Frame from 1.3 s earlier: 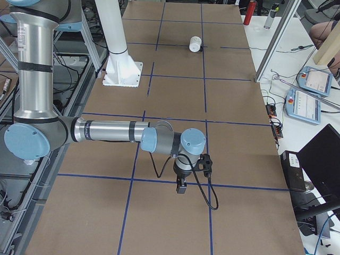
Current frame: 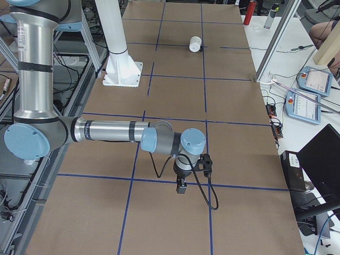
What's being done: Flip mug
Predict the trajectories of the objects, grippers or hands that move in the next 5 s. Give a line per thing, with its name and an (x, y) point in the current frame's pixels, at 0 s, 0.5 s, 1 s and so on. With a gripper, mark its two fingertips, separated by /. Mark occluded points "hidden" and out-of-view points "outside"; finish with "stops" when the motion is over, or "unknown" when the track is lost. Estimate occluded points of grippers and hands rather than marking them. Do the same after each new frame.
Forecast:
robot's left gripper: outside outside (191, 6)/(192, 8) (191, 16)/(193, 16) (193, 23)/(195, 22) (195, 26)/(197, 22) (197, 30)/(198, 24) (197, 32)/(199, 25) (194, 37)/(196, 31) (193, 40)/(194, 35) (193, 42)/(194, 37)

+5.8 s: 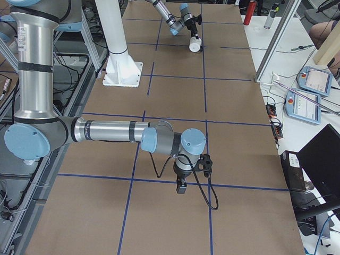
white mug with black handle: (195, 44) (197, 43) (198, 41) (200, 44) (204, 52) (202, 58) (197, 65) (195, 69) (195, 70) stops
robot's left gripper: (195, 44)/(195, 40) (195, 43)/(195, 42) (196, 38)/(196, 37) (202, 41)/(202, 41) (205, 53)/(206, 53) (200, 63)/(201, 63) (196, 71)/(197, 72) (195, 73)/(196, 74) (196, 74)/(196, 75) (194, 75)/(194, 76) (194, 76)/(194, 77)

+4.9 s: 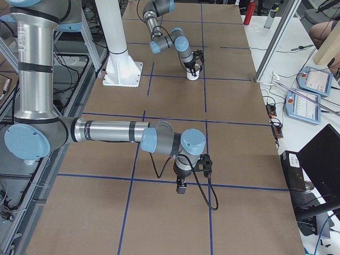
robot's left gripper: (194, 76)/(194, 77) (193, 76)/(194, 77) (193, 72)/(194, 79) (197, 62)/(199, 70) (202, 40)/(203, 48) (204, 14)/(201, 20) (195, 0)/(192, 5) outside outside outside outside

